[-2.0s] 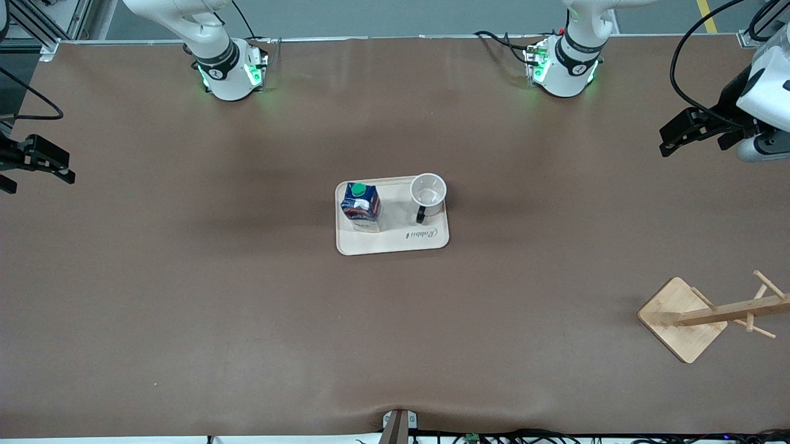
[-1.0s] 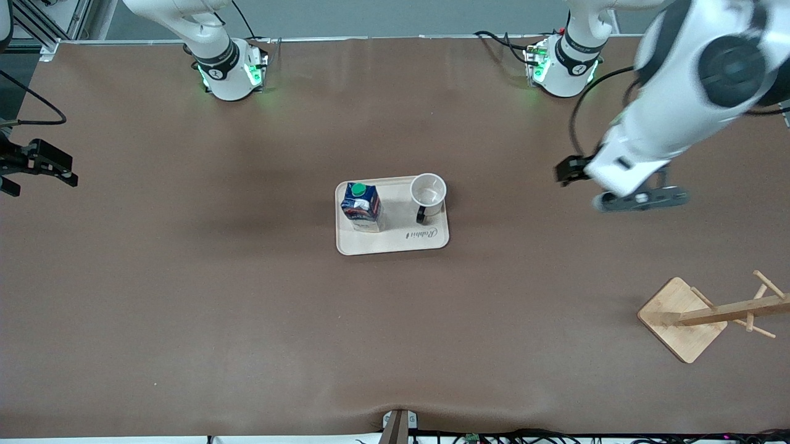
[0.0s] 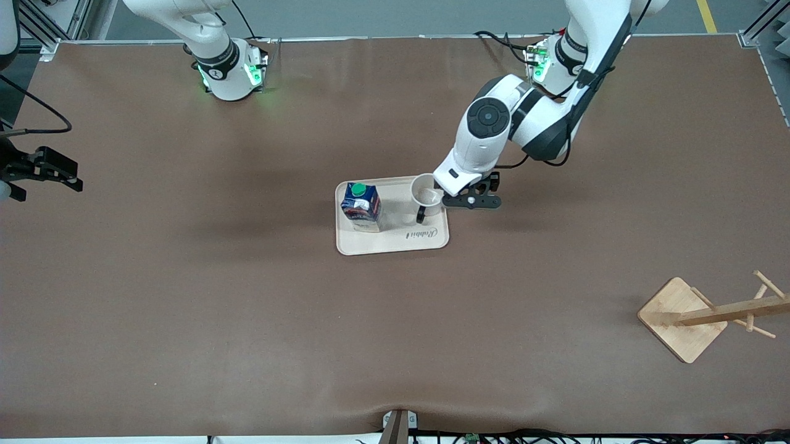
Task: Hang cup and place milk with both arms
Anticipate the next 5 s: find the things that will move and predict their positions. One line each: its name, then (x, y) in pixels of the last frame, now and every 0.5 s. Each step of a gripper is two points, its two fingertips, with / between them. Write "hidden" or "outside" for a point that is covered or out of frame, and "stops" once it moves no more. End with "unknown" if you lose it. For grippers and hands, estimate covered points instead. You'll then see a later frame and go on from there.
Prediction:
white smiley mug: (427, 195) (427, 195) (427, 195) (468, 198) (509, 201) (560, 204) (649, 209) (689, 217) (724, 235) (739, 243) (752, 254)
robot's left gripper: (446, 190)/(479, 191) (435, 196)/(462, 198) (434, 194)/(448, 195) (432, 204)/(434, 204) (472, 209)/(475, 208) (592, 200)/(595, 201) (680, 207)/(684, 208) (717, 215)/(721, 216) (753, 239)/(756, 240) (770, 246)/(774, 247) (785, 255)/(789, 256)
robot's right gripper: (26, 196)/(79, 187) (25, 197)/(79, 187) (28, 198)/(81, 189) (37, 209)/(89, 200) (57, 219)/(105, 210) (102, 239)/(145, 228) (152, 246)/(191, 234) (223, 222)/(258, 217) (272, 201)/(309, 203) (312, 194)/(350, 194) (335, 190)/(372, 192)

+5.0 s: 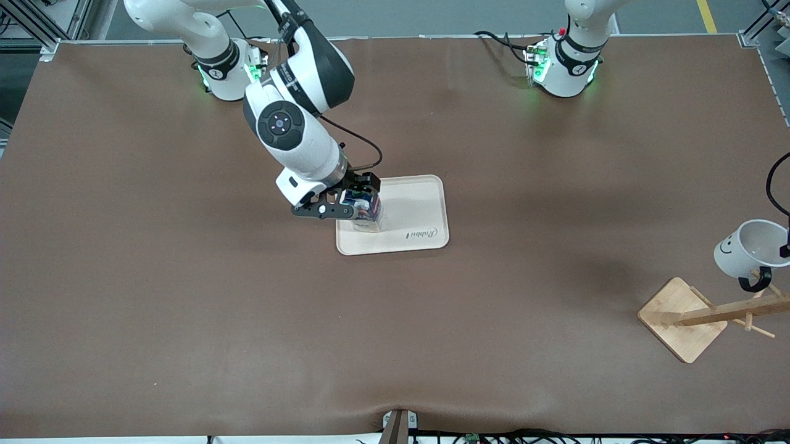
white smiley mug: (752, 253) (752, 271) (739, 287) stops
blue milk carton: (362, 206) (362, 206) (361, 211) (302, 215) (218, 229) (192, 225) (175, 219) (158, 213) stops
robot's left gripper: (785, 254)/(789, 255) (783, 267)/outside (758, 254)/outside (742, 216)/outside (716, 208)/(765, 211) (692, 203)/(743, 206) (650, 163)/(703, 163) (648, 151)/(701, 150) (655, 149)/(707, 148) (658, 152)/(711, 149) (680, 154)/(732, 149)
robot's right gripper: (335, 191)/(371, 192) (342, 194)/(376, 197) (342, 196)/(365, 201) (281, 202)/(304, 208) (188, 224)/(211, 228) (134, 226)/(155, 229) (131, 214)/(151, 217) (128, 204)/(147, 208) (121, 201)/(155, 207) (123, 201)/(157, 207) (106, 206)/(142, 212)

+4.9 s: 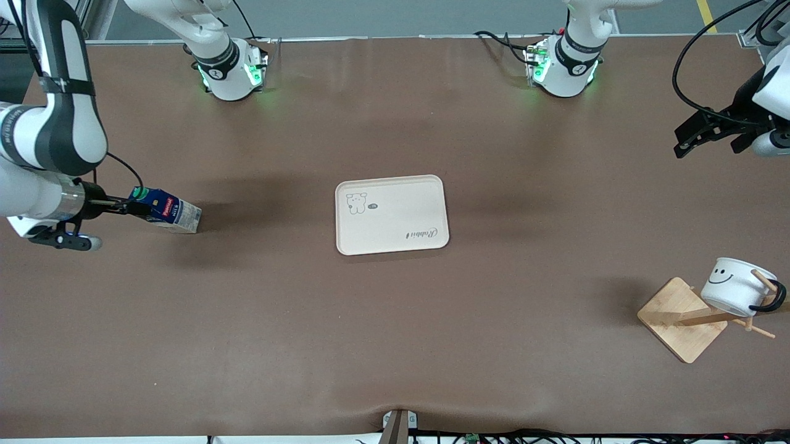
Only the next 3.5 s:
robot's left gripper: (679, 154)/(731, 149) (690, 153)/(742, 147) (694, 153)/(747, 148) (694, 154)/(747, 148) (693, 155)/(747, 149) (694, 155)/(748, 149) (692, 155)/(746, 150) (682, 153)/(734, 148)
robot's right gripper: (112, 204)/(147, 210) (92, 219)/(132, 219) (82, 203)/(124, 199) outside/(50, 128) (33, 144)/(85, 157) (19, 142)/(72, 154) outside/(44, 144) outside/(47, 143)

